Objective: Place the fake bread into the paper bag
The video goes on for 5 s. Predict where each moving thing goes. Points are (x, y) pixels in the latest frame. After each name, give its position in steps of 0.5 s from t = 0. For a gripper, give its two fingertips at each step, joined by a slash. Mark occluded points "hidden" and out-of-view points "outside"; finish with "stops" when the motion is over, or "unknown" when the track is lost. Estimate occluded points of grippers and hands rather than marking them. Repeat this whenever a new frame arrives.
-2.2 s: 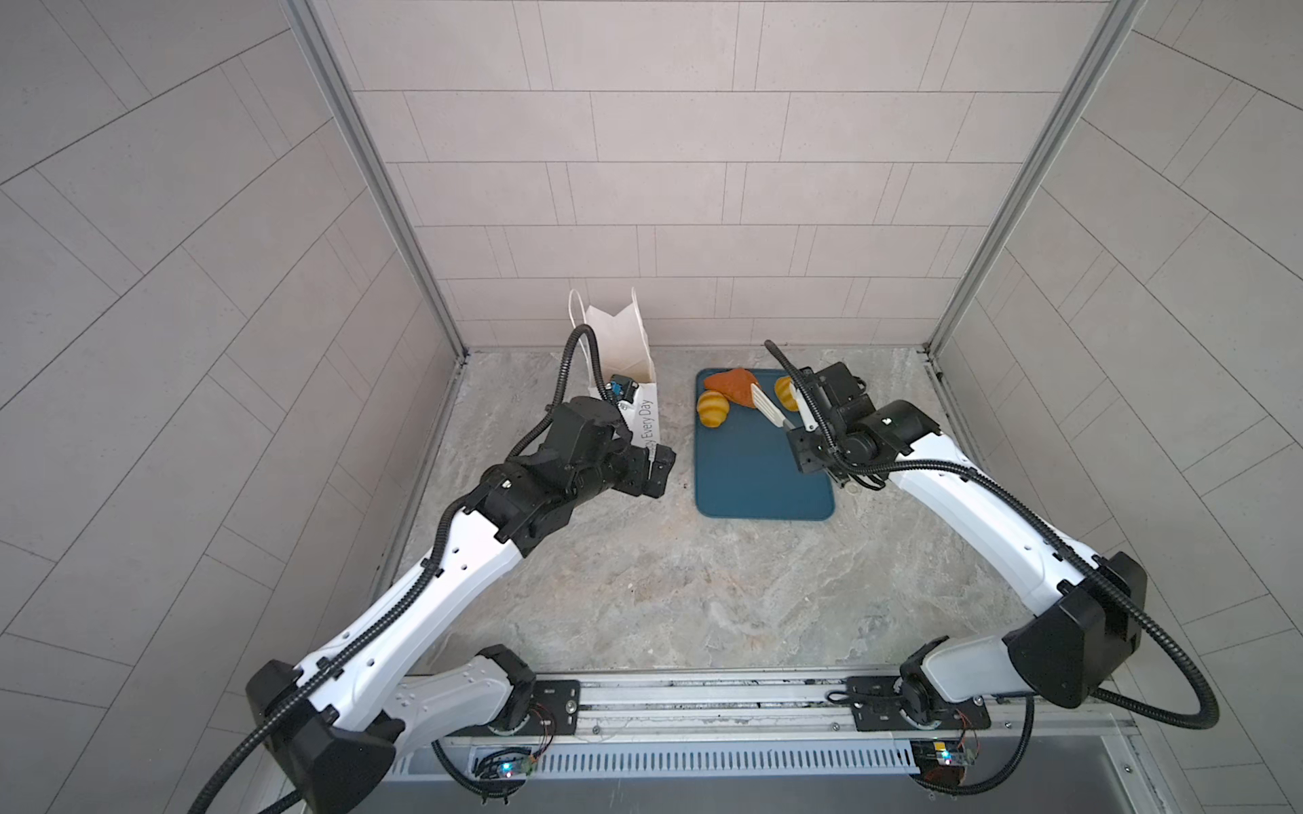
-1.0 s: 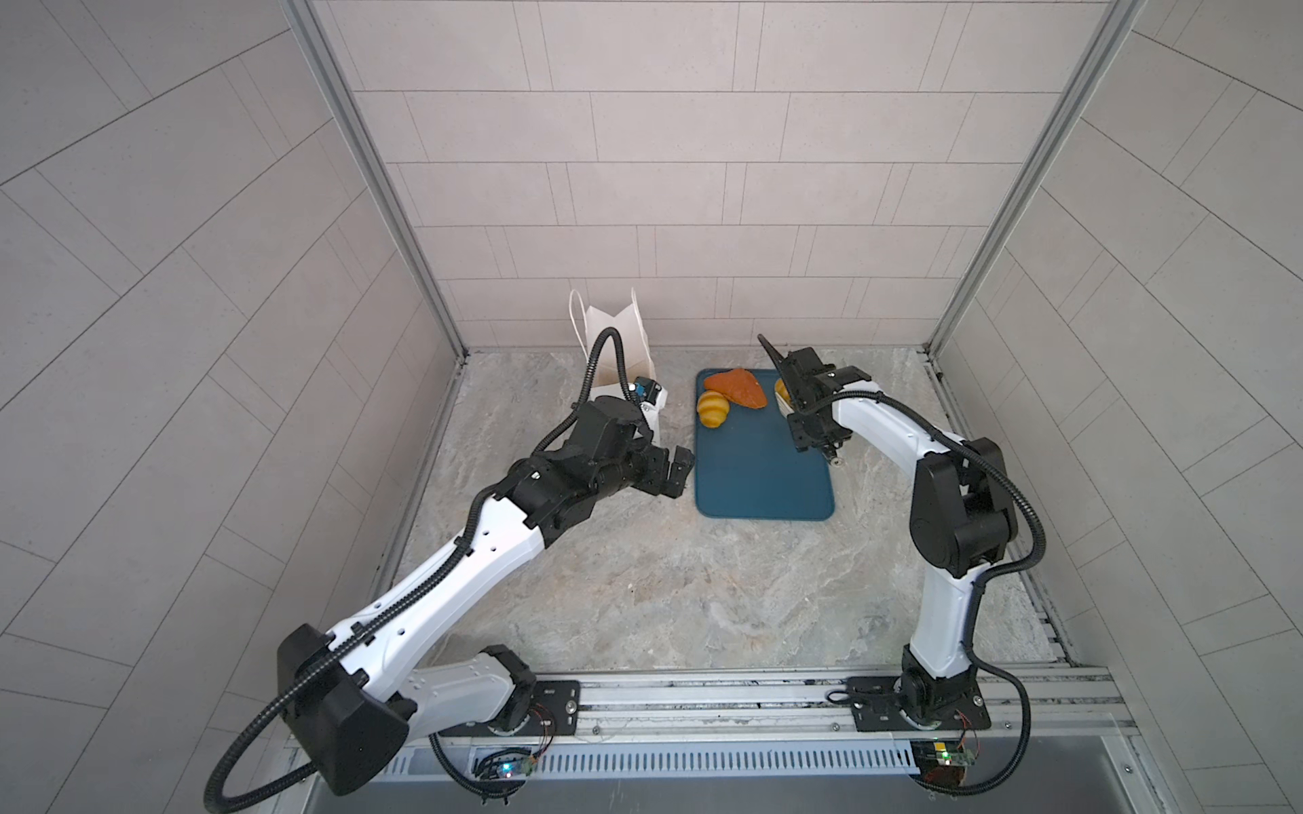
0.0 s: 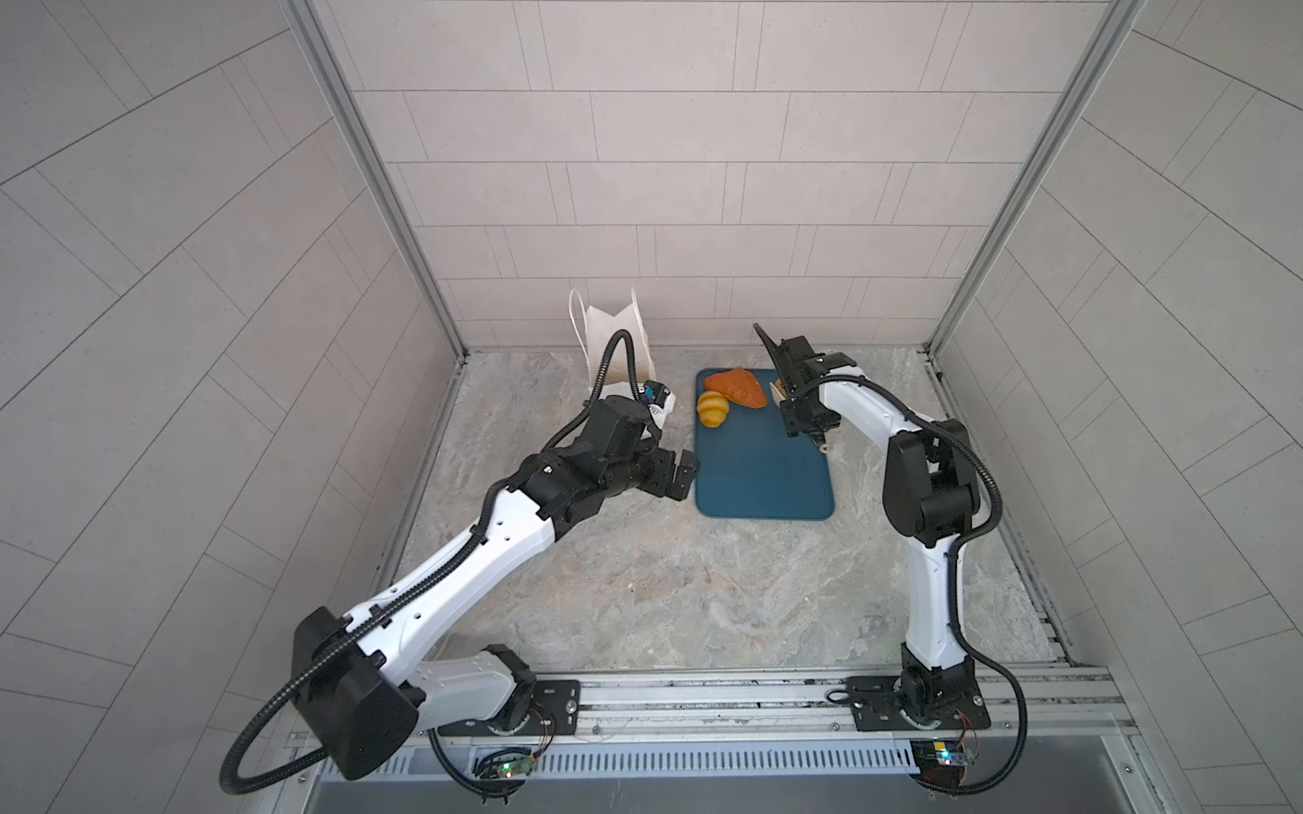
yellow bread roll: (788, 393) (788, 393) (788, 397) (788, 403) (780, 411) (753, 407) (711, 403) (672, 380) (634, 357) (618, 350) (616, 352)
white-tipped tongs: (800, 413) (801, 417) (805, 424) (810, 431) (806, 438) (790, 440) (759, 442) (723, 420) (686, 398) (669, 385) (664, 380)
left gripper: (637, 397)/(672, 395) (638, 397)/(675, 395) (642, 398)/(678, 396) (645, 399)/(680, 399) (633, 393)/(668, 391) (592, 385)/(631, 383) (562, 383)/(603, 379) (548, 381)/(590, 378) (535, 379)/(577, 377) stops
right gripper: (788, 415)/(812, 407) (792, 418)/(809, 411) (798, 424)/(811, 417) (804, 431)/(816, 423) (802, 440)/(814, 429) (786, 442)/(800, 431) (755, 444)/(770, 431) (720, 425)/(734, 412) (684, 406)/(698, 392) (666, 397)/(682, 381) (659, 394)/(680, 374)

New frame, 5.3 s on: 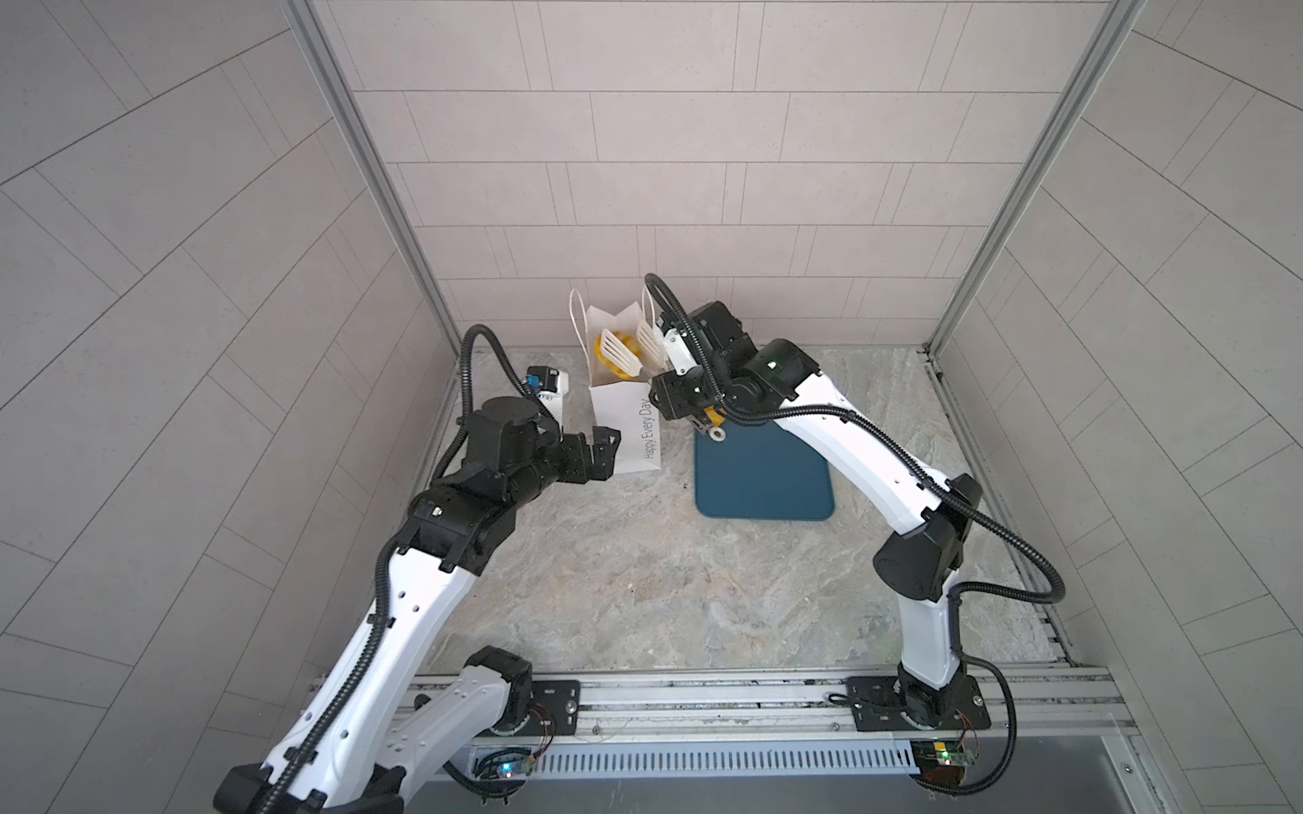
yellow bread roll: (615, 354) (610, 376) (607, 389) stops
striped yellow bread roll: (713, 409) hidden hidden (713, 409) (713, 409) (713, 409) (714, 411) (722, 419) (730, 427) stops
white-tipped tongs: (662, 376) (687, 375) (720, 385) (763, 411) (758, 425) (740, 436) (731, 431) (742, 441) (753, 450) stops
left gripper: (523, 379)/(566, 374) (525, 379)/(567, 376) (534, 380)/(576, 378) (556, 385)/(597, 383) (568, 387)/(606, 385) (566, 387)/(605, 385) (566, 387)/(605, 385) (568, 388)/(606, 385) (569, 388)/(608, 386) (573, 389)/(612, 387) (581, 390)/(619, 388)
right gripper: (656, 393)/(678, 370) (676, 390)/(701, 369) (706, 397)/(732, 378) (751, 419)/(776, 403) (746, 430)/(770, 416) (728, 440)/(752, 428) (721, 435)/(743, 423) (731, 444)/(752, 432) (741, 453)/(762, 440) stops

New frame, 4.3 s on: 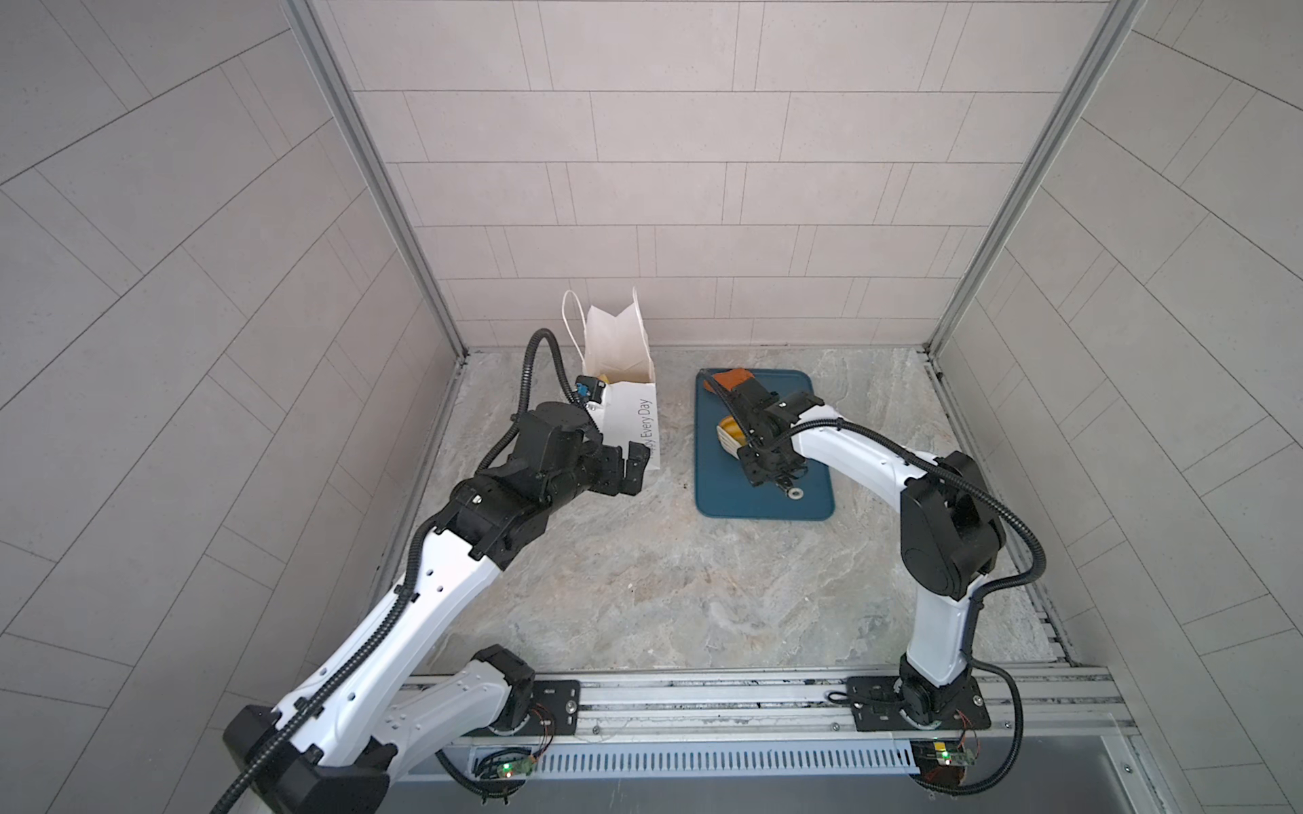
striped yellow bread roll: (735, 431) (734, 433) (732, 432) (730, 429) (726, 420) (717, 404) (698, 390) (668, 374) (629, 358) (612, 344) (612, 336)
white-tipped tongs: (759, 456) (757, 456) (755, 456) (755, 453) (757, 446) (753, 438) (741, 430) (722, 422) (689, 408) (666, 389) (660, 379)
left gripper: (570, 389)/(609, 387) (578, 390)/(616, 388) (582, 391)/(621, 389) (581, 391)/(619, 389) (572, 391)/(611, 389) (554, 388)/(594, 385) (536, 384)/(578, 381) (528, 383)/(571, 380) (520, 383)/(563, 379) stops
right gripper: (747, 458)/(768, 446) (745, 458)/(765, 446) (744, 457)/(762, 446) (747, 453)/(761, 445) (749, 446)/(763, 438) (747, 440)/(761, 429) (737, 435)/(751, 423) (718, 428)/(733, 416) (685, 416)/(699, 402) (663, 399)/(678, 385) (658, 389)/(672, 375)

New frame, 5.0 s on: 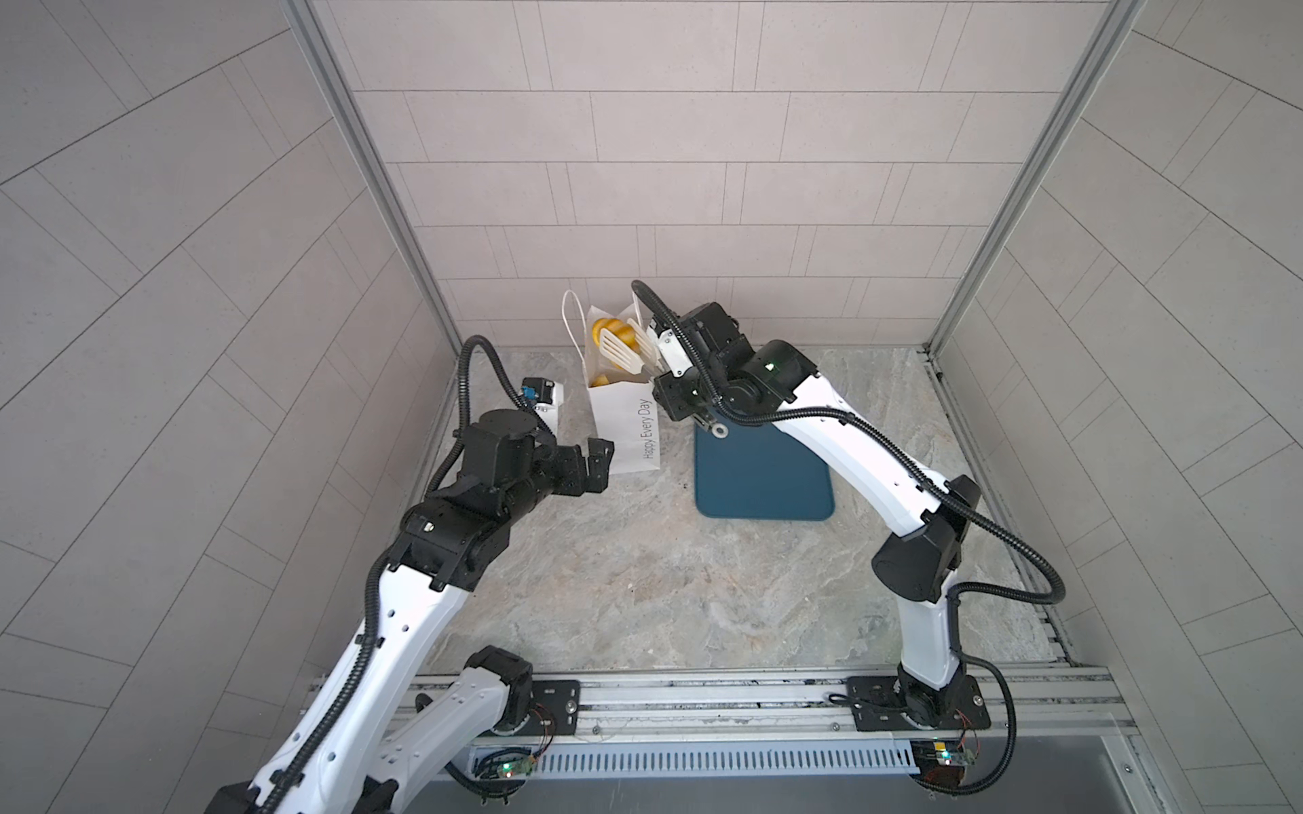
striped yellow bread roll: (613, 336) (619, 357) (618, 370) stops
white-tipped tongs: (660, 379) (661, 379) (675, 377) (715, 381) (755, 401) (775, 422) (771, 422) (766, 420) (763, 414) (763, 413) (768, 425)
left gripper: (519, 389)/(562, 385) (520, 389)/(563, 386) (523, 389)/(566, 387) (537, 390)/(578, 388) (566, 392)/(605, 390) (596, 395)/(635, 393) (605, 397)/(644, 395) stops
right gripper: (658, 389)/(672, 374) (656, 391)/(675, 373) (666, 391)/(689, 371) (703, 395)/(728, 375) (745, 412)/(767, 392) (769, 426)/(787, 409) (762, 427)/(781, 410) (755, 426)/(773, 407) (753, 420)/(771, 402) (752, 416)/(767, 403) (758, 424)/(770, 414)

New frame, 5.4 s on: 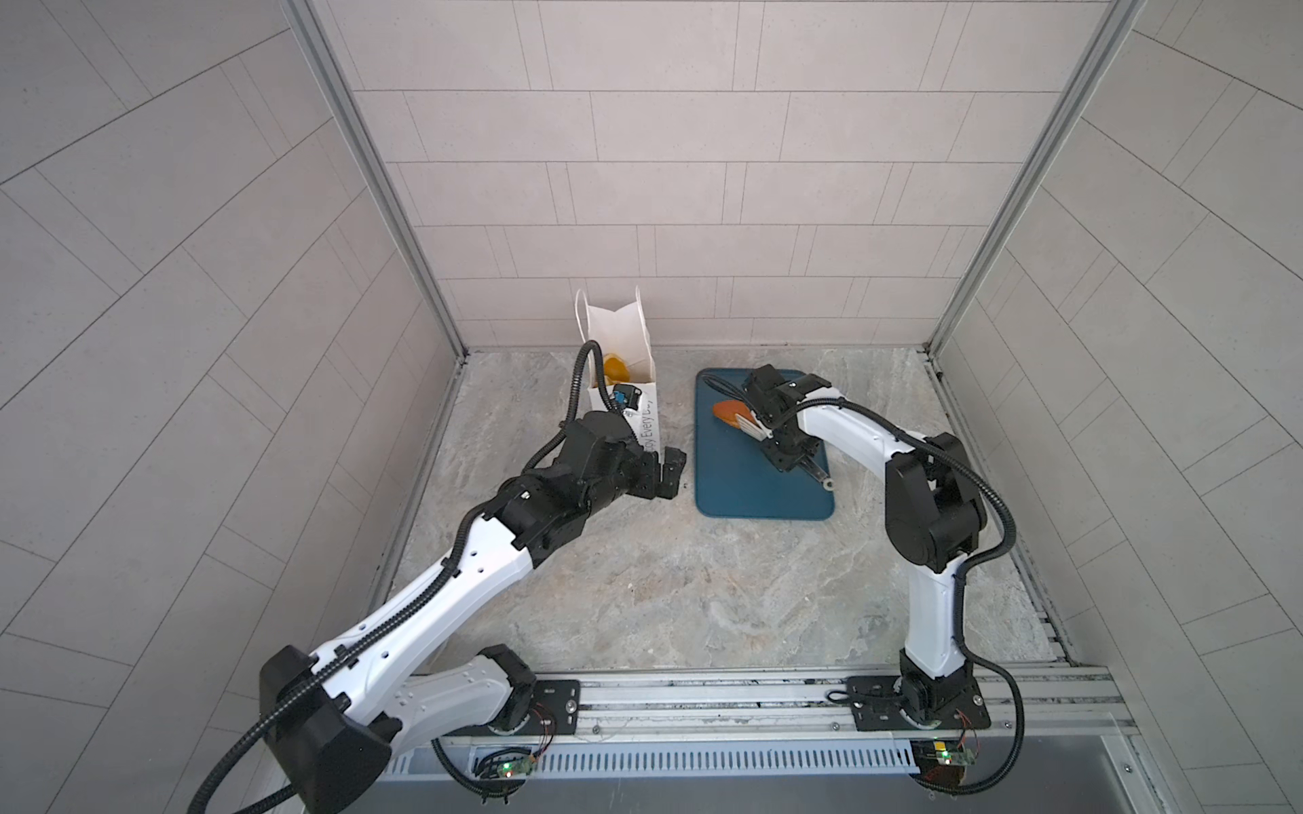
orange triangular bread: (739, 417) (741, 423) (739, 420) (737, 409) (721, 394) (699, 375) (668, 351) (630, 335) (612, 331) (615, 341) (622, 362)
white-tipped tongs: (780, 446) (782, 450) (782, 446) (783, 436) (775, 427) (762, 416) (740, 401) (701, 387) (673, 378) stops
left gripper: (609, 399)/(647, 397) (605, 399)/(643, 397) (601, 399)/(640, 397) (599, 399)/(638, 397) (579, 394)/(618, 392) (548, 385)/(590, 383) (528, 379)/(571, 376) (511, 376)/(555, 372) (503, 376)/(548, 372) (507, 377)/(551, 374) (514, 378)/(557, 376)
right gripper: (770, 444)/(782, 433) (772, 448)/(784, 438) (772, 444)/(784, 434) (775, 435)/(787, 425) (769, 428)/(782, 417) (756, 419)/(770, 407) (734, 408)/(749, 395) (696, 395)/(711, 382) (670, 388)/(685, 374) stops

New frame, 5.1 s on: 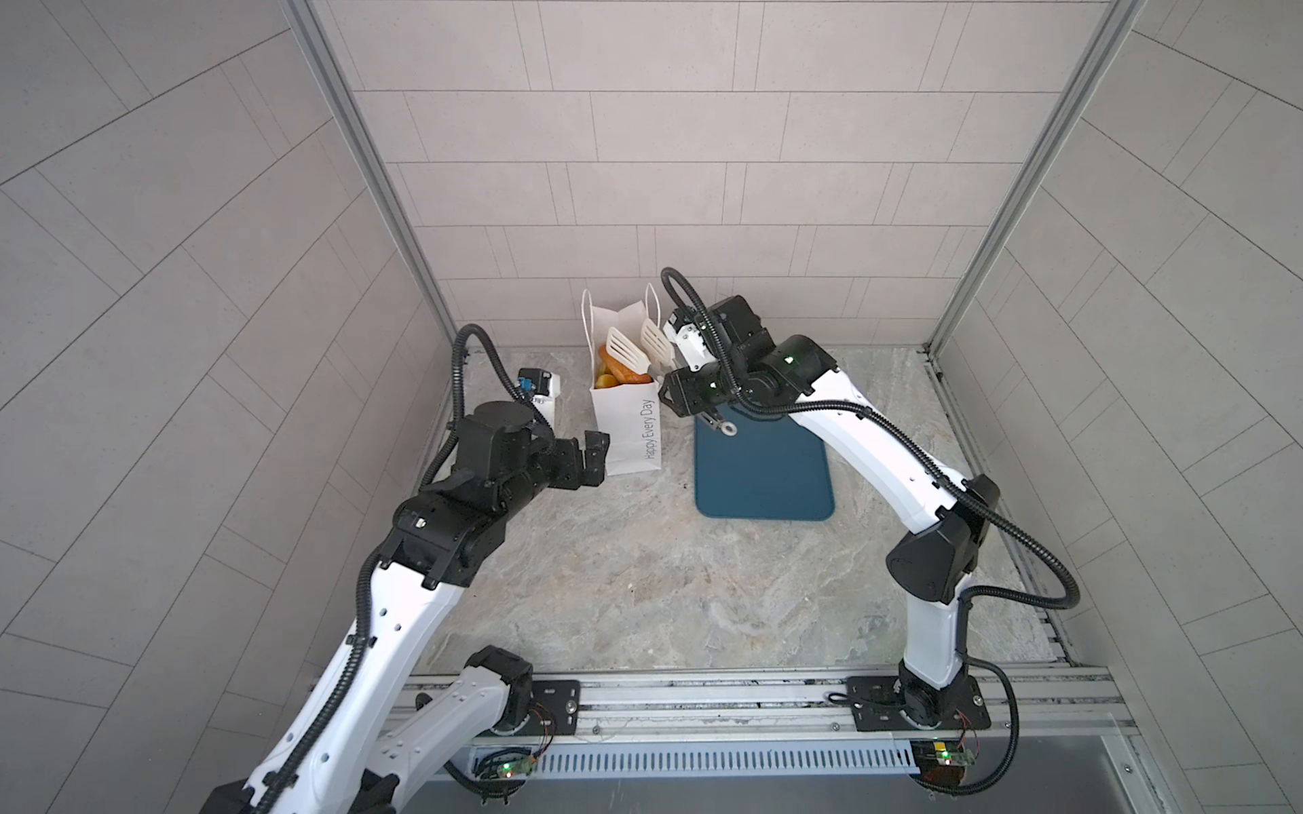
white-tipped tongs: (672, 374) (682, 374) (729, 374) (792, 390) (840, 426) (858, 453) (872, 467) (866, 466) (858, 460) (851, 453) (849, 452)
left gripper: (515, 379)/(558, 376) (518, 379)/(560, 376) (525, 379)/(568, 377) (558, 383)/(599, 381) (591, 388)/(630, 386) (623, 394)/(660, 393) (653, 402)/(687, 403) (660, 405)/(695, 407) stops
right gripper: (664, 389)/(686, 368) (673, 388)/(696, 366) (715, 387)/(742, 366) (779, 400)/(807, 383) (826, 433)/(853, 420) (844, 455)/(871, 447) (858, 465)/(884, 459) (853, 464)/(879, 458) (847, 458)/(871, 453) (841, 451)/(866, 447) (839, 450)/(863, 446)

